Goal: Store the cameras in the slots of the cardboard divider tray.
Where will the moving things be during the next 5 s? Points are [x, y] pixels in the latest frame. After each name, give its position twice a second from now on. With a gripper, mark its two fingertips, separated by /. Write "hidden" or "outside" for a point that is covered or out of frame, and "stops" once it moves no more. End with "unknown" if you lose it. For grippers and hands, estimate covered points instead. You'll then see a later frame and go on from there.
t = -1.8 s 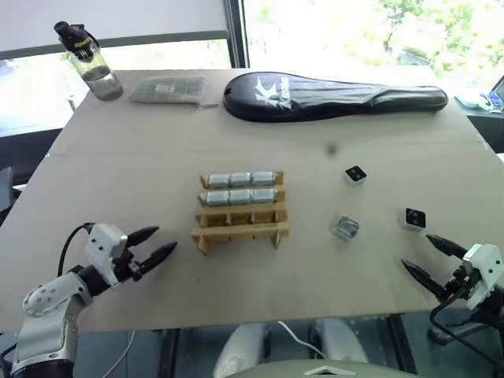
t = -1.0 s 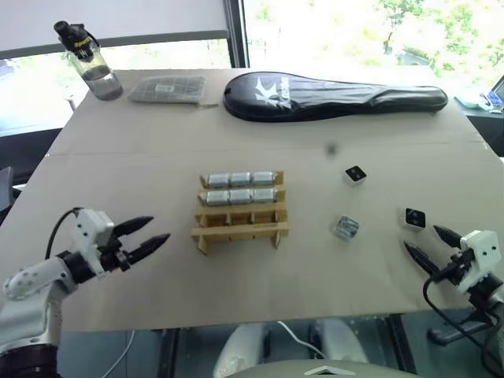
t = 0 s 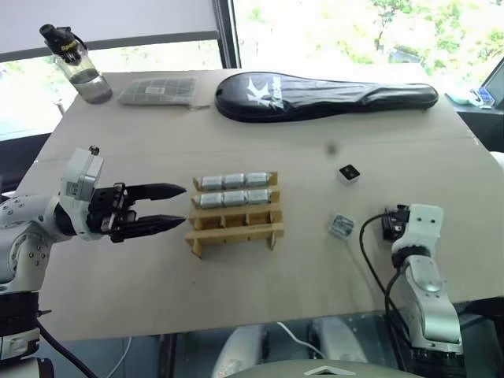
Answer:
small silver camera: hidden hidden [281, 175] [276, 179] [274, 175] [274, 176] [263, 178] [219, 189] [206, 208] [215, 212] [218, 212]
left gripper: [187, 191]/[186, 219] [223, 170]/[225, 193] [269, 143]/[273, 161] [266, 160]/[271, 177] [265, 162]/[272, 178] [266, 163]/[271, 177] [255, 166]/[259, 178] [212, 180]/[216, 193] [200, 199]/[202, 213] [208, 203]/[210, 217] [213, 201]/[215, 216]
right gripper: [419, 216]/[395, 223] [354, 191]/[343, 206] [272, 160]/[275, 184] [265, 164]/[269, 188] [261, 159]/[266, 184] [262, 160]/[265, 188] [277, 159]/[274, 193] [341, 184]/[327, 223] [383, 230]/[376, 272] [396, 227]/[391, 273] [393, 222]/[387, 267]

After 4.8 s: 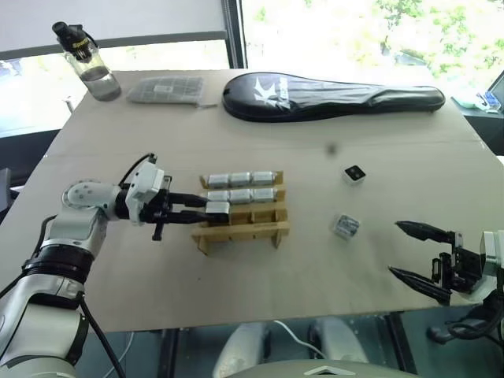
small silver camera: [217, 212] [218, 213] [218, 214] [218, 213] [213, 213] [213, 213] [213, 213] [212, 214] [209, 215] stops
small silver camera: [346, 227] [346, 227] [346, 227] [346, 227] [346, 227] [346, 227] [345, 227] [336, 216] [295, 178] [268, 183] [260, 184]
left gripper: [213, 202]/[214, 217] [213, 203]/[215, 217] [212, 205]/[215, 219] [212, 196]/[214, 216] [206, 170]/[204, 209] [198, 187]/[192, 231] [208, 197]/[200, 246] [219, 191]/[214, 237] [256, 159]/[263, 191] [259, 162]/[263, 188] [256, 168]/[261, 183]
right gripper: [395, 223]/[388, 267] [393, 221]/[387, 266] [394, 220]/[387, 265] [395, 221]/[386, 265] [386, 224]/[375, 264] [361, 217]/[345, 248] [349, 214]/[332, 238] [341, 206]/[327, 225] [295, 164]/[291, 189] [265, 166]/[266, 194] [261, 165]/[262, 198]

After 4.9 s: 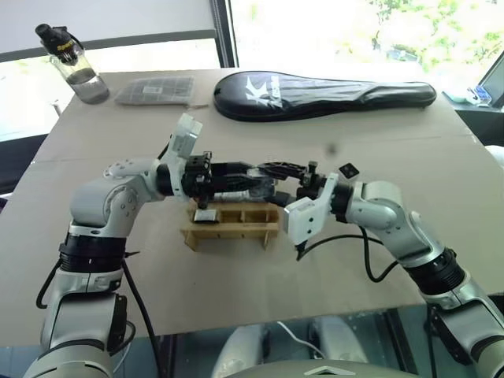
small silver camera: [261, 183] [258, 185] [240, 193] [238, 202] [232, 199] [233, 206] [242, 207] [239, 212] [239, 212] [235, 213] [231, 215]
left gripper: [257, 167]/[261, 182] [255, 172]/[259, 186] [237, 181]/[241, 195] [235, 190]/[239, 206] [228, 187]/[230, 203] [232, 193]/[235, 209] [239, 194]/[241, 209] [239, 195]/[233, 230] [233, 182]/[228, 217] [220, 161]/[217, 203] [216, 167]/[217, 209]
right gripper: [257, 166]/[261, 196] [273, 162]/[267, 204] [359, 202]/[340, 233] [381, 240]/[369, 283] [383, 233]/[370, 273] [383, 231]/[370, 271] [387, 228]/[373, 268] [387, 228]/[372, 269] [384, 229]/[370, 267] [381, 171]/[354, 191] [359, 169]/[335, 181]

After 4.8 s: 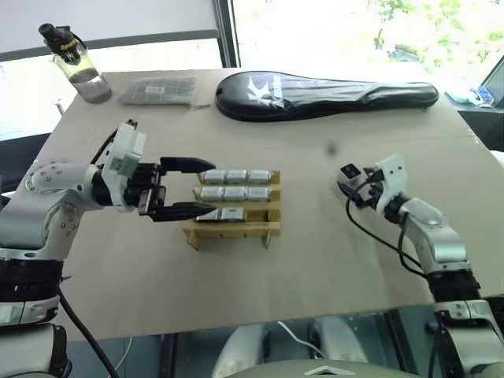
small silver camera: [349, 174] [345, 173] [335, 164] [278, 159] [261, 169] [260, 172] [259, 176] [256, 197] [254, 204] [261, 204] [264, 205]
left gripper: [217, 166]/[217, 208] [214, 169]/[216, 211] [217, 149]/[221, 185] [250, 146]/[249, 179] [257, 148]/[256, 180] [258, 156]/[258, 178] [258, 163]/[261, 176] [255, 185]/[258, 201] [254, 192]/[257, 209] [261, 193]/[264, 208] [264, 192]/[266, 208]
right gripper: [362, 169]/[337, 182] [354, 170]/[332, 180] [343, 157]/[327, 172] [278, 147]/[278, 170] [259, 155]/[262, 177] [280, 159]/[276, 190] [301, 162]/[289, 203] [353, 224]/[341, 272] [364, 244]/[355, 294] [363, 239]/[353, 288] [364, 236]/[352, 284]

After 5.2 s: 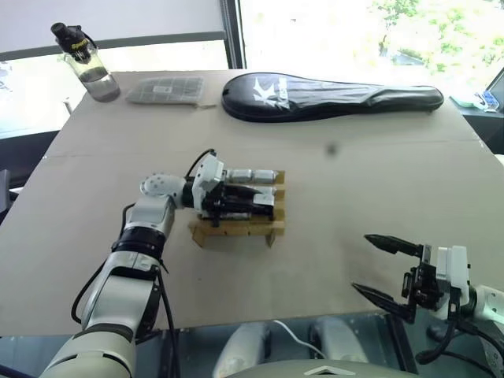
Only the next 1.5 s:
left gripper: [262, 192]/[265, 208] [263, 198]/[265, 214] [260, 193]/[261, 218] [254, 187]/[256, 221]

